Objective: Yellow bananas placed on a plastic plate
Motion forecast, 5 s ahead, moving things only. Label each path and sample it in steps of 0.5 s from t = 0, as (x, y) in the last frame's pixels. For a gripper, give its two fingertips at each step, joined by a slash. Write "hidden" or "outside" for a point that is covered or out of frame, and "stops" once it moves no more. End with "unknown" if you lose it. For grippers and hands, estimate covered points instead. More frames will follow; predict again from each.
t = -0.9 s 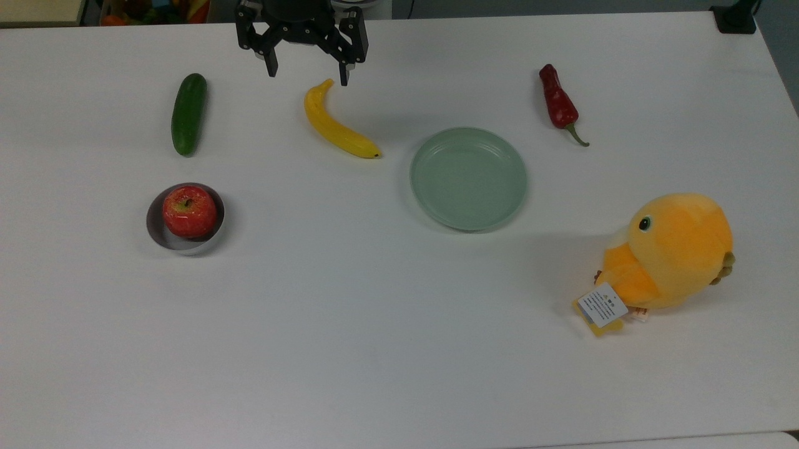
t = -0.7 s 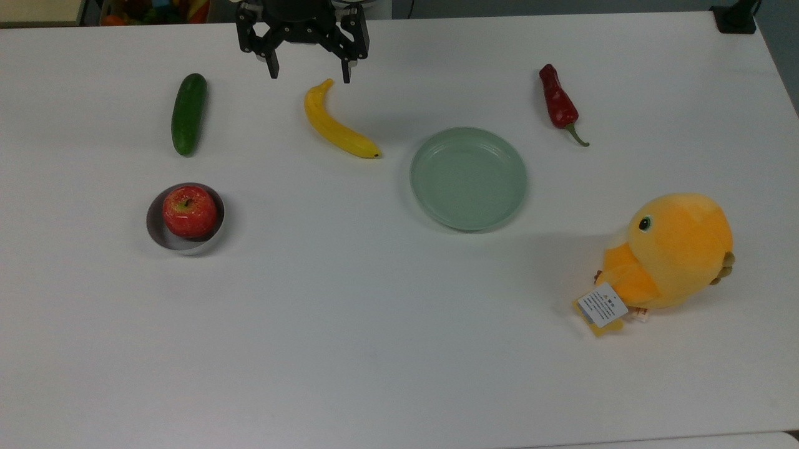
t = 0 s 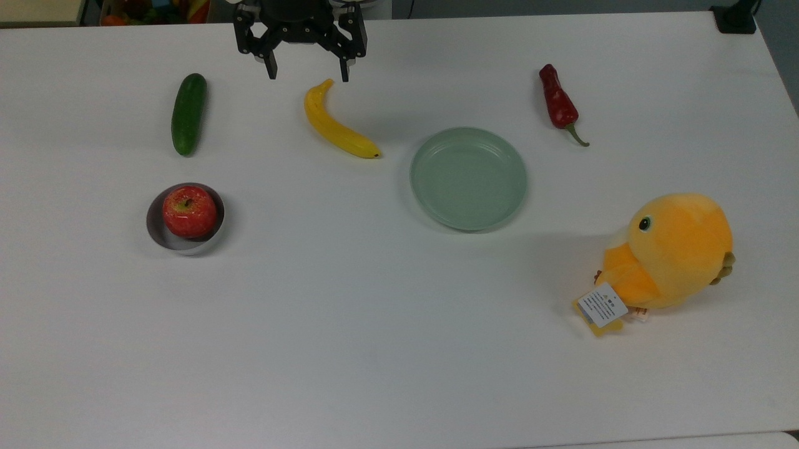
yellow banana: (335, 126) (335, 126) (335, 126) (335, 126) (335, 126) (335, 126) (336, 126) (343, 131) (387, 140) (456, 157) (454, 180)
gripper: (277, 74)/(342, 77) (281, 65)/(346, 68) (295, 72)/(353, 65) (304, 92)/(354, 75) (309, 111)/(355, 92) (315, 122)/(351, 106) (325, 121)/(339, 115) (324, 131)/(339, 125) (364, 137)/(382, 132) (444, 156)/(464, 155) (433, 161)/(479, 160)

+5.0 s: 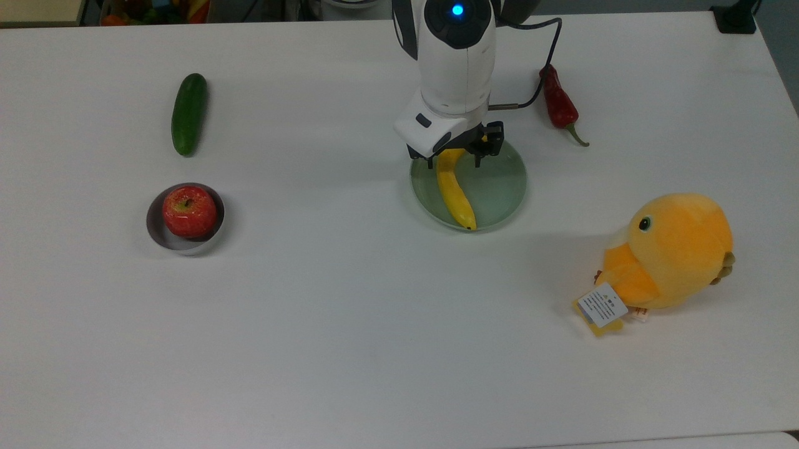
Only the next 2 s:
gripper: (435, 162)/(476, 161) (421, 154)/(478, 151) (362, 117)/(423, 116) (294, 69)/(358, 77) (289, 63)/(352, 72)

